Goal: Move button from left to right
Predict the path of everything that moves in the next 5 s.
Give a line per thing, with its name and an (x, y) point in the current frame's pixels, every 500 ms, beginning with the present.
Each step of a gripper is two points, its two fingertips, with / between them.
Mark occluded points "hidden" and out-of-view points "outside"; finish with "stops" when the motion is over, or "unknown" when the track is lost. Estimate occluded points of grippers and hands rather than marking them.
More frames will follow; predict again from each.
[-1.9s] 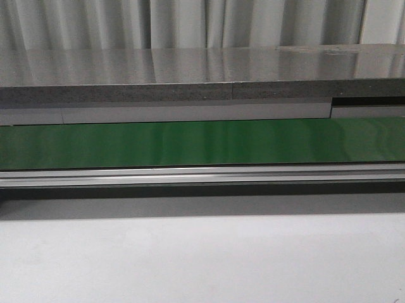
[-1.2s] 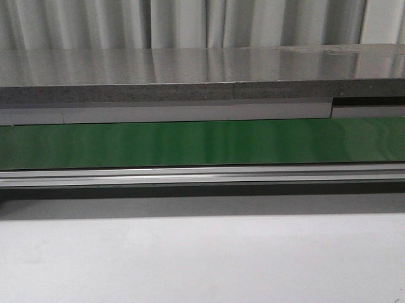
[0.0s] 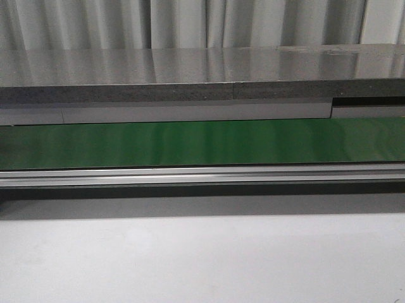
black push button with yellow cap: hidden hidden (1, 128) (11, 133) (36, 133) (60, 133) (85, 134) (113, 133) (140, 133) (168, 132) (194, 132)

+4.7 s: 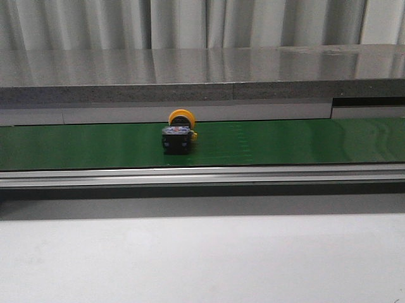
black push button with yellow cap: (179, 132) (204, 131) (233, 131) (263, 130) (294, 129) (321, 129) (348, 128) (378, 128) (378, 120) (394, 76) hidden
robot's right gripper: outside outside outside outside outside outside (369, 91)/outside (358, 131)/(398, 132) (368, 130)/(396, 130) outside outside

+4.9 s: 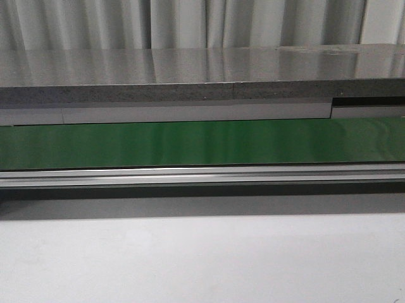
robot's right gripper: outside outside outside outside outside outside (392, 12)/outside outside outside outside outside

